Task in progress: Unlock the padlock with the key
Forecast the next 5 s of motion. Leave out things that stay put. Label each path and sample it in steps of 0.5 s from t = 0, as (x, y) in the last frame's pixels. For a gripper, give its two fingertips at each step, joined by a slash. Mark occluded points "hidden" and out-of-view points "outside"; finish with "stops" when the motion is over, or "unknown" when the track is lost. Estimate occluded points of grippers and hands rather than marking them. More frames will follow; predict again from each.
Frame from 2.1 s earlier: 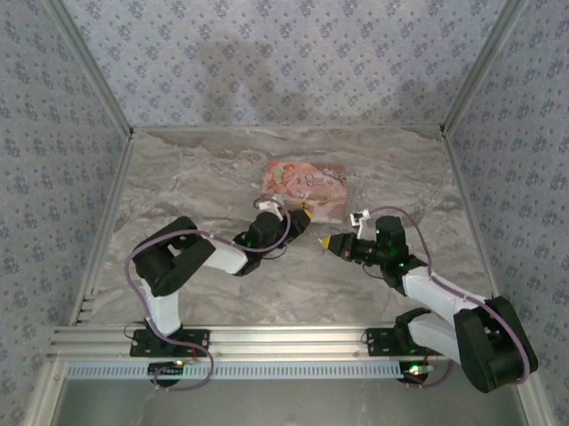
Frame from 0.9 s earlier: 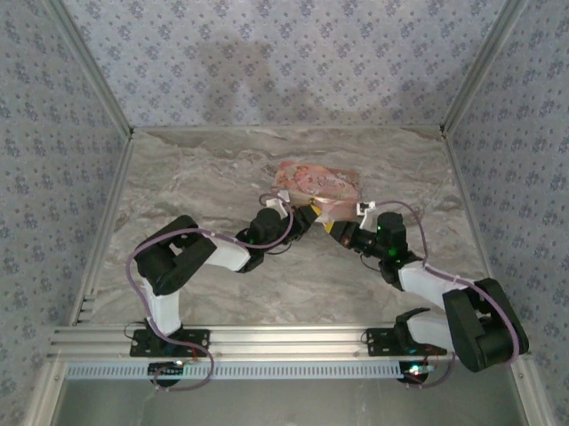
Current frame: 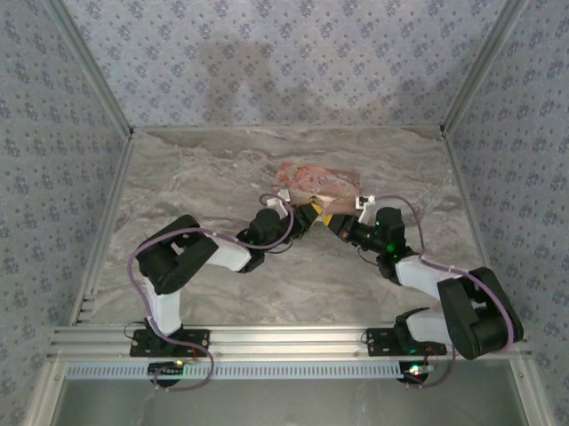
pink illustrated box: (317, 192) (317, 190) (315, 188) (315, 187) (317, 186) (317, 185) (318, 182) (317, 180) (316, 183) (322, 188) (329, 194)
small silver key: (323, 216) (322, 213) (322, 212) (323, 212) (324, 211) (324, 209) (325, 208) (324, 205) (324, 205) (329, 212) (334, 220)
robot's left gripper: (320, 210)/(320, 209) (321, 208)/(322, 207) (320, 208)/(321, 207) (320, 208)/(321, 207) (322, 207)/(323, 206) (324, 205)/(324, 204) (324, 204)/(325, 203) (322, 202)/(323, 201) (321, 199)/(322, 198) (329, 211)/(329, 210) (331, 212)/(331, 211)
robot's right gripper: (325, 219)/(325, 219) (325, 216)/(325, 216) (325, 215)/(325, 215) (325, 213)/(325, 214) (326, 212)/(326, 212) (328, 209)/(328, 209) (328, 208)/(328, 209) (325, 206)/(325, 206) (323, 201)/(323, 206) (334, 215)/(336, 223) (336, 220)/(337, 222)

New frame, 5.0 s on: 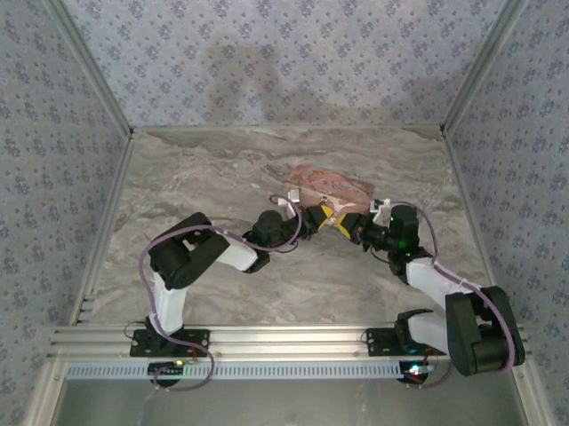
pink illustrated box: (329, 194) (324, 190) (323, 190) (325, 194) (327, 198) (328, 198) (329, 199) (329, 199) (328, 198) (323, 211) (323, 211)
robot's left gripper: (331, 212)/(331, 211) (329, 208)/(329, 207) (325, 208)/(325, 207) (326, 219)/(327, 218) (326, 222)/(327, 221) (326, 224)/(327, 223) (326, 223)/(327, 222) (326, 221)/(326, 220) (325, 223)/(326, 222) (311, 244)/(316, 238) (289, 236)/(293, 229)
robot's right gripper: (336, 220)/(337, 222) (332, 215)/(332, 215) (328, 215)/(328, 215) (334, 228)/(338, 232) (334, 229)/(343, 229) (325, 233)/(336, 229) (322, 235)/(334, 230) (321, 234)/(332, 228) (326, 232)/(326, 232) (315, 251)/(316, 251) (312, 256)/(313, 256)

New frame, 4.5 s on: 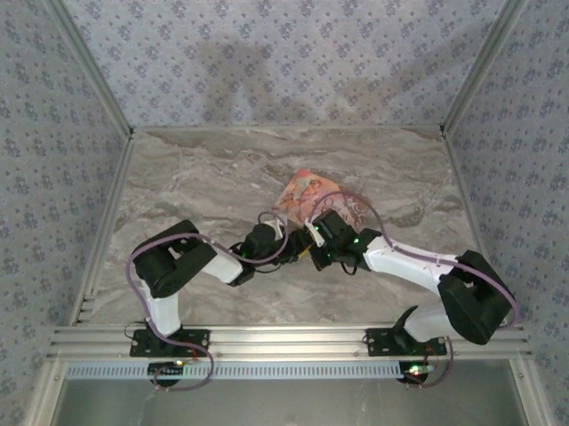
small padlock: hidden hidden (309, 244) hidden hidden hidden hidden hidden (252, 239) (236, 248) (235, 255)
robot's left gripper: (311, 244)/(315, 238) (288, 235)/(293, 228) (253, 191)/(269, 184) (262, 203)/(279, 198) (272, 205)/(288, 201) (276, 205)/(291, 201) (274, 207)/(290, 202) (239, 203)/(256, 197) (200, 235)/(219, 223) (193, 247)/(211, 234) (193, 249)/(211, 236)
robot's right gripper: (315, 252)/(316, 251) (312, 256)/(313, 256) (314, 255)/(315, 255) (314, 253)/(314, 253) (313, 253)/(313, 253) (305, 250)/(305, 249) (294, 246)/(294, 245) (284, 244)/(284, 244) (258, 246)/(258, 245) (244, 256)/(244, 256) (240, 259)/(247, 254)

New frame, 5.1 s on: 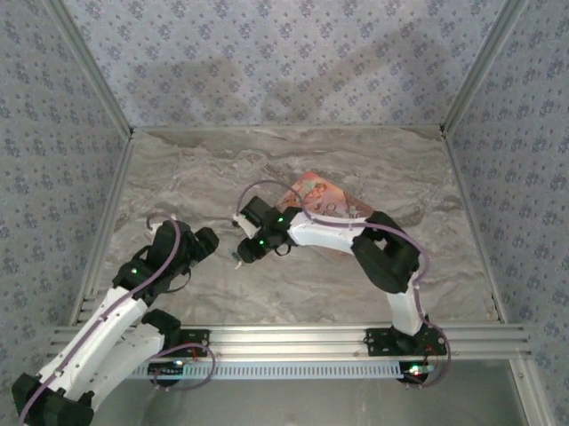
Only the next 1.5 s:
robot's left gripper: (193, 249)/(211, 236) (193, 222)/(222, 210) (151, 218)/(182, 208) (156, 216)/(185, 207)
robot's right gripper: (244, 255)/(253, 248) (308, 196)/(338, 190) (390, 211)/(423, 218) (389, 206)/(420, 211)

